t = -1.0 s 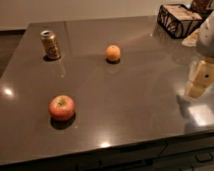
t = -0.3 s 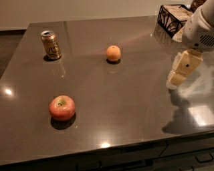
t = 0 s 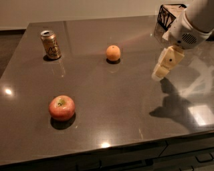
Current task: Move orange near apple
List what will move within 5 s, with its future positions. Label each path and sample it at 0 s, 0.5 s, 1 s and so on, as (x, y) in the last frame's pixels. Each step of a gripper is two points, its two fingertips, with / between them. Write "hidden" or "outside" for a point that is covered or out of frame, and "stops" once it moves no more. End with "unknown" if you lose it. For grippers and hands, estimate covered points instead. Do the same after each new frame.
orange: (113, 53) (113, 53) (113, 53) (113, 53) (113, 53) (113, 53) (113, 53) (111, 53) (109, 53) (102, 61) (94, 72)
robot gripper: (155, 78)/(163, 37) (136, 71)/(149, 37) (119, 64)/(135, 36) (112, 62)/(128, 36) (106, 62)/(122, 37) (104, 61)/(117, 40) (106, 59)/(111, 48) (105, 59)/(109, 48) (105, 60)/(107, 48) (99, 69)/(99, 55) (92, 80)/(91, 65)

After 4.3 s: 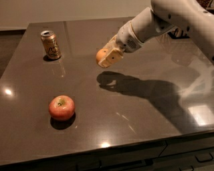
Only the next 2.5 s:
orange: (105, 58) (97, 69) (89, 79) (83, 89) (81, 95) (81, 95)
robot gripper: (101, 65)/(102, 52) (94, 77)/(94, 62) (88, 88)/(85, 72) (83, 99)/(78, 81) (81, 105)/(75, 86) (81, 106)/(75, 87)

